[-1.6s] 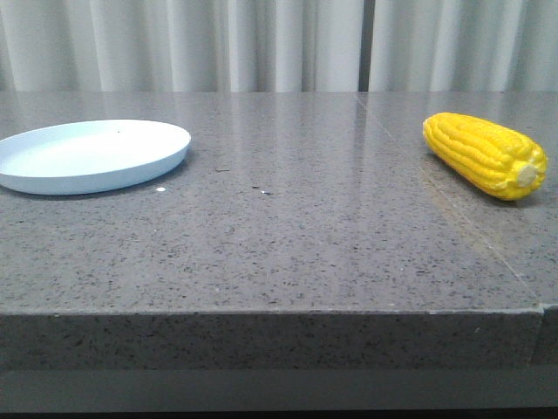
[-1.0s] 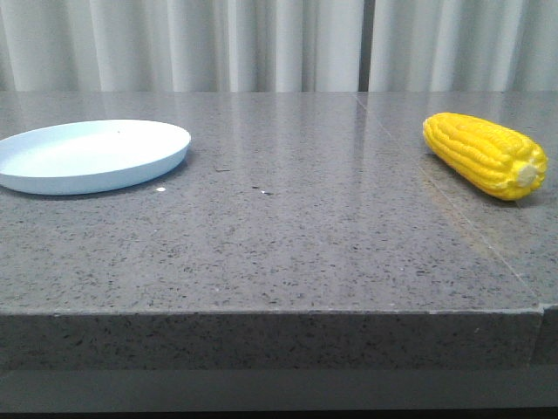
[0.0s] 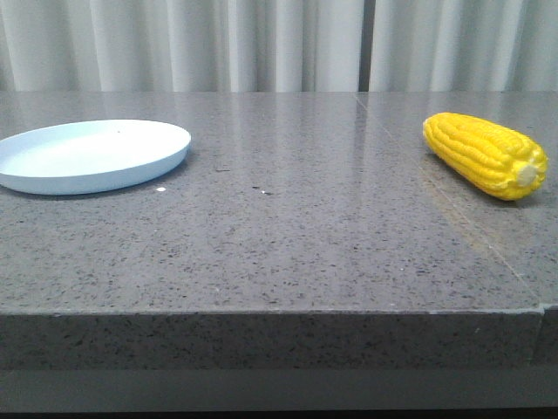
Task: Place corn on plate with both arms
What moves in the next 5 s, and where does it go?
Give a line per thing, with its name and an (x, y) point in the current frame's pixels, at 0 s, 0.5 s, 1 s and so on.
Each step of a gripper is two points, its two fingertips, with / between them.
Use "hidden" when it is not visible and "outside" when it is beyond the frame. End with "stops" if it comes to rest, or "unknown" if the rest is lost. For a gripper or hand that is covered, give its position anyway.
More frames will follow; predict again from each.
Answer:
light blue plate: (91, 156) (91, 156) (91, 156) (91, 156) (91, 156) (91, 156) (91, 156) (93, 156) (120, 138) (184, 88) (236, 155)
robot's left gripper: outside outside outside outside outside outside outside/(31, 108) outside/(37, 141) (20, 133)/(23, 133) (115, 46)/(117, 46) (169, 127)/(171, 126)

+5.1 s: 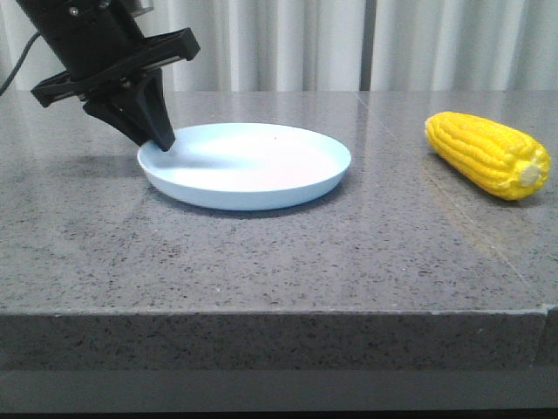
yellow corn cob: (486, 155) (486, 155) (486, 155) (486, 155) (486, 155) (486, 155) (486, 155) (486, 155) (486, 155) (487, 155) (463, 118)
robot's left gripper: (167, 129)/(173, 127) (85, 84)/(112, 79) outside outside outside outside stops
robot's right gripper: outside outside outside outside outside outside outside outside (503, 85)/outside (442, 164)/(510, 173) (459, 163)/(503, 169)

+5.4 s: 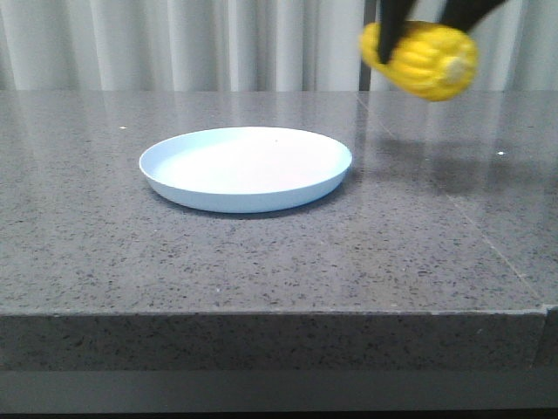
yellow corn cob: (420, 59) (279, 143) (271, 151) (254, 152) (237, 152) (230, 153) stops
robot's right gripper: (388, 79)/(433, 79) (257, 153)/(301, 155) (243, 151)/(308, 155) (256, 17)/(278, 21) outside outside outside outside outside stops

